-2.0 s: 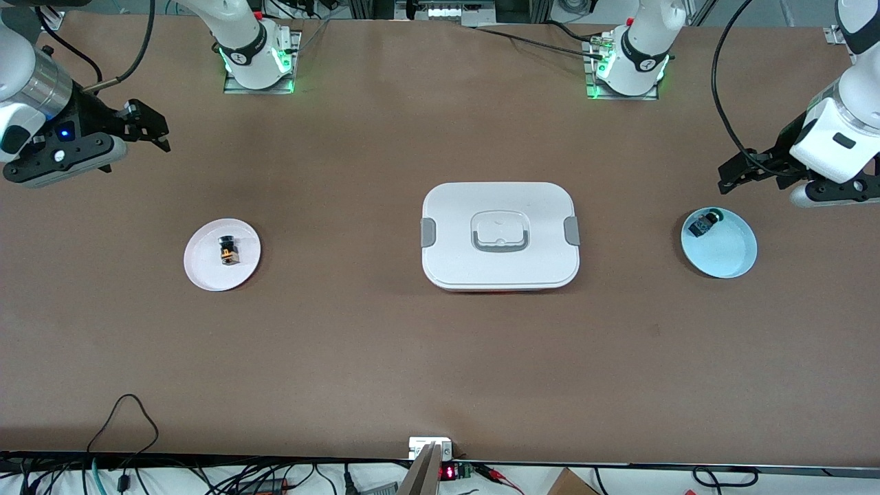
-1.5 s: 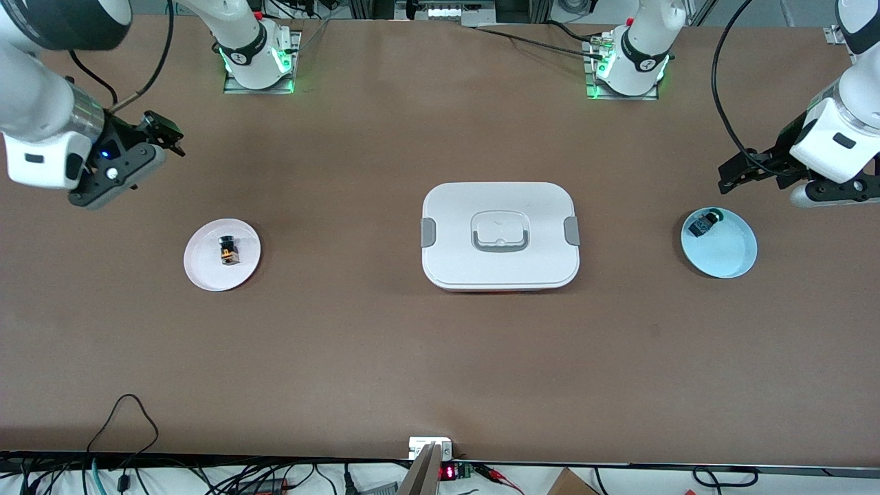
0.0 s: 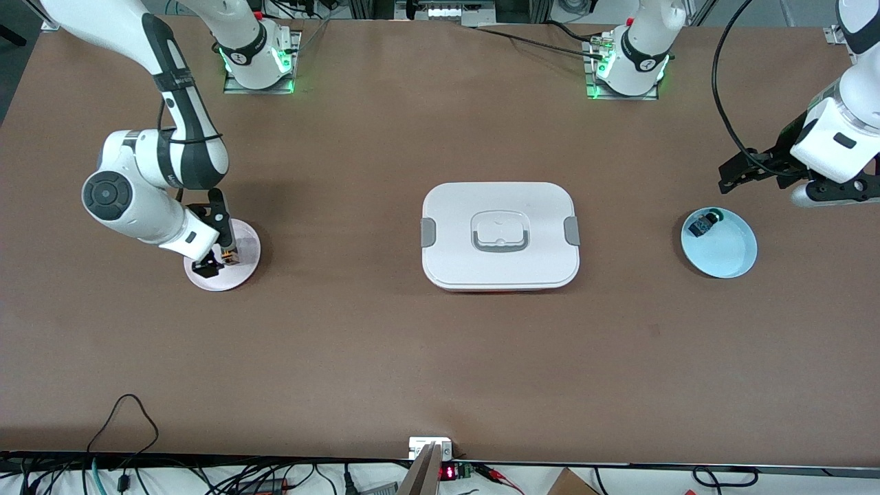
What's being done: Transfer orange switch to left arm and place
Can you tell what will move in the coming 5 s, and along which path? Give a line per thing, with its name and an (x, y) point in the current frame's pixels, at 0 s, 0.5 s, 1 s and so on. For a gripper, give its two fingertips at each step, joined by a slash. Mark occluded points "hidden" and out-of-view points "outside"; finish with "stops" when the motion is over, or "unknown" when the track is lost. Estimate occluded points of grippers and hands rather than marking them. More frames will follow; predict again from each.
orange and black switch: (228, 250) (228, 250) (228, 250) (228, 250) (228, 250) (228, 250) (229, 251) (234, 251) (252, 250) (301, 231) (387, 200)
robot's left gripper: (723, 188)/(776, 184) (723, 188)/(776, 184) (723, 188)/(776, 184) (723, 188)/(776, 184) (723, 188)/(776, 184) (723, 188)/(776, 184) (722, 188)/(776, 184) (722, 188)/(776, 184) (722, 188)/(775, 184) (722, 188)/(775, 184) (704, 170)/(756, 168)
robot's right gripper: (218, 267)/(211, 231) (228, 268)/(218, 235) (228, 267)/(220, 234) (228, 268)/(221, 235) (231, 267)/(224, 234) (232, 267)/(225, 235) (231, 265)/(226, 239) (237, 265)/(231, 241) (255, 260)/(248, 234) (306, 245)/(299, 216) (395, 213)/(392, 180)

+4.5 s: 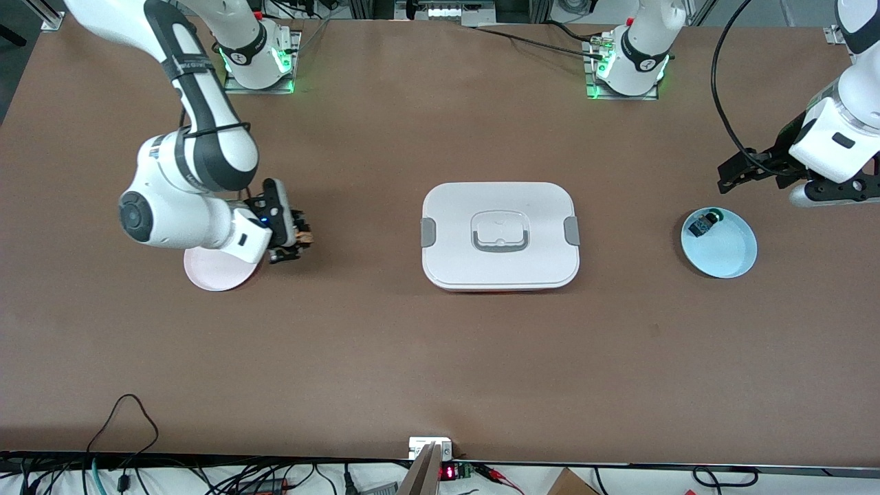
orange and black switch: (303, 231) (389, 199) (460, 179) (486, 178) (505, 179) (507, 182) (509, 185) stops
robot's left gripper: (722, 188)/(775, 184) (703, 169)/(755, 167) (644, 151)/(681, 155) (606, 164)/(624, 166) (573, 174)/(581, 170) (529, 184)/(530, 174) (506, 193)/(504, 185) (502, 200)/(499, 195) stops
robot's right gripper: (307, 245)/(301, 216) (396, 213)/(393, 180) (465, 195)/(465, 158) (508, 192)/(511, 153) (511, 193)/(513, 154) (512, 203)/(515, 164) (514, 204)/(517, 165) (515, 204)/(518, 165) (515, 204)/(518, 165) (509, 214)/(513, 163) (480, 232)/(485, 177)

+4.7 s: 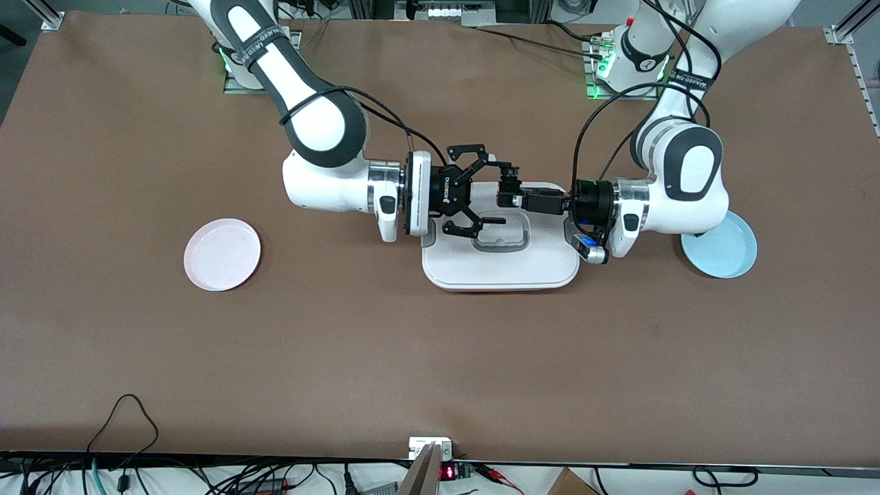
orange and black switch: (509, 187) (517, 183) (565, 194) (615, 206) hidden hidden hidden hidden (726, 253) stops
robot's left gripper: (499, 199)/(498, 196) (506, 194)/(509, 195) (542, 198)/(550, 202) (603, 207)/(614, 216) (668, 219)/(678, 231) (717, 236)/(723, 250) (720, 247)/(724, 260) (717, 247)/(721, 259) (715, 248)/(718, 261) (716, 240)/(720, 264) (748, 222)/(754, 261)
robot's right gripper: (507, 217)/(511, 165) (459, 232)/(460, 175) (358, 230)/(346, 175) (289, 209)/(279, 152) (212, 203)/(219, 149) (159, 194)/(185, 150) (139, 204)/(187, 171) (123, 205)/(174, 182) (119, 200)/(172, 187) (121, 206)/(173, 193) (124, 190)/(176, 175)

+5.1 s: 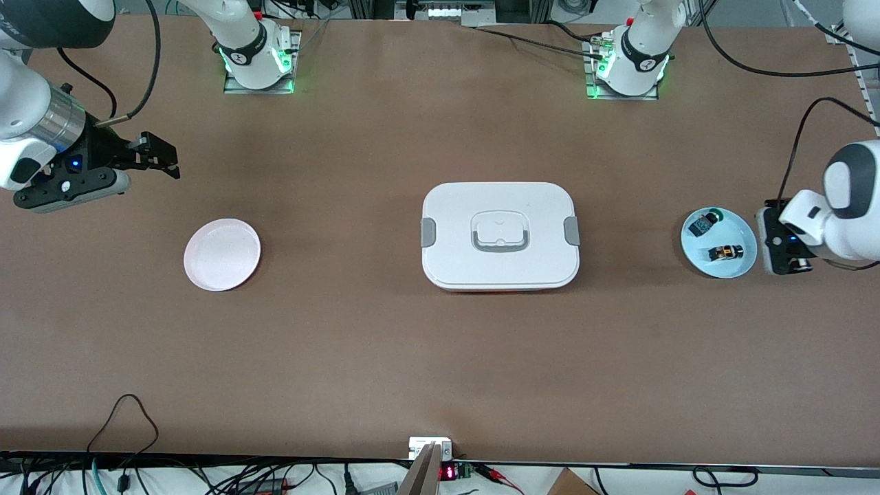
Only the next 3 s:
robot's left gripper: (759, 217)/(766, 256) (752, 200)/(776, 235) (724, 198)/(766, 217) (726, 217)/(778, 220) (729, 205)/(781, 206) (723, 199)/(775, 200) (718, 197)/(771, 199)

